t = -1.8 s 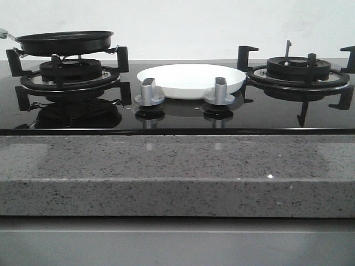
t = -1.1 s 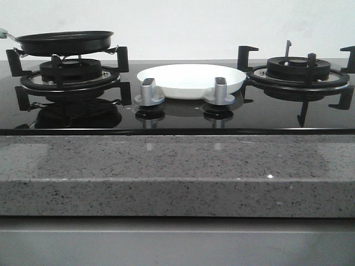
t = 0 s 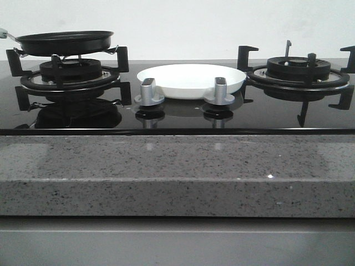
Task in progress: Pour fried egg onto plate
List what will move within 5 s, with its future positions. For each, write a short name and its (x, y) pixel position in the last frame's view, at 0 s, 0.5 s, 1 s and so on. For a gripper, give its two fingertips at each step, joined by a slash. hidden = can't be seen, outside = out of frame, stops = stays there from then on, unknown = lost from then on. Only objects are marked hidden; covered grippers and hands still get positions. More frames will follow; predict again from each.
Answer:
right gripper: outside outside outside outside outside (311, 25)/(317, 32) (255, 43)/(280, 47) (229, 60)/(249, 63) (226, 70)/(243, 71) (226, 75)/(242, 75) (229, 73)/(236, 72)

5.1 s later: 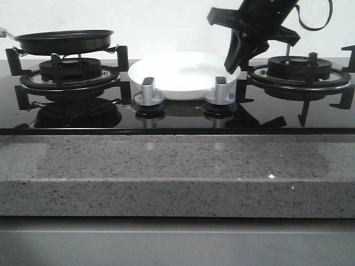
white plate: (184, 76) (185, 60) (186, 44) (183, 56) (182, 61) stops
black frying pan: (63, 43) (63, 43) (63, 43) (63, 43) (63, 43) (63, 43) (63, 43) (63, 43) (63, 43) (63, 42) (80, 32)
left gripper: outside outside outside outside outside outside outside outside (10, 10)/(1, 45) (12, 19)/(4, 38) (13, 18)/(6, 31)
right gripper: (230, 72)/(235, 71) (232, 55)/(237, 54) (235, 38)/(239, 38) (241, 54)/(245, 53) (244, 61)/(247, 59) stops

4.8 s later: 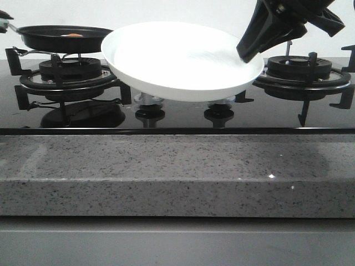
black frying pan: (66, 39) (106, 20) (146, 1) (162, 3) (169, 7) (171, 10) (168, 7) (165, 3) hidden (63, 8) (62, 38)
fried egg: (72, 37) hidden hidden hidden (165, 6) (168, 9) (187, 40) (205, 70) stops

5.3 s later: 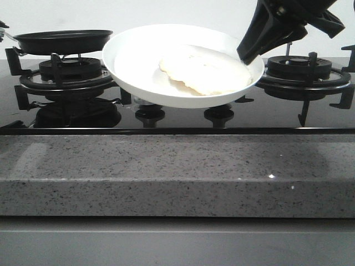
white plate: (183, 66) (183, 66) (183, 66) (183, 66) (183, 66) (183, 66) (183, 66) (183, 66) (183, 66) (177, 29) (180, 40)
fried egg: (205, 70) (205, 70) (205, 70) (205, 70) (205, 70) (205, 70) (205, 70) (205, 70) (205, 70) (193, 29) (192, 39)
left gripper: (8, 27)/(2, 40) (15, 10)/(4, 50) (19, 29)/(12, 52) outside outside outside outside outside outside outside outside
right gripper: (245, 63)/(248, 60) (245, 63)/(248, 60) (245, 63)/(248, 60) (245, 63)/(248, 60) (245, 63)/(248, 60) (245, 63)/(248, 60) (245, 63)/(248, 60) (245, 63)/(248, 60) (245, 63)/(248, 60) (231, 30)/(235, 29) (229, 39)/(235, 38)

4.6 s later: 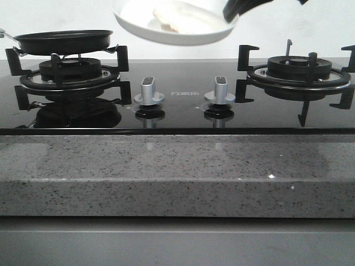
white plate: (176, 18) (181, 47) (187, 75) (188, 81) stops
fried egg: (190, 18) (192, 45) (195, 73) (196, 79) stops
right gripper: (227, 21)/(231, 19) (229, 44)/(237, 44) (231, 67)/(242, 68) (247, 47)/(257, 49) outside outside outside outside outside outside outside

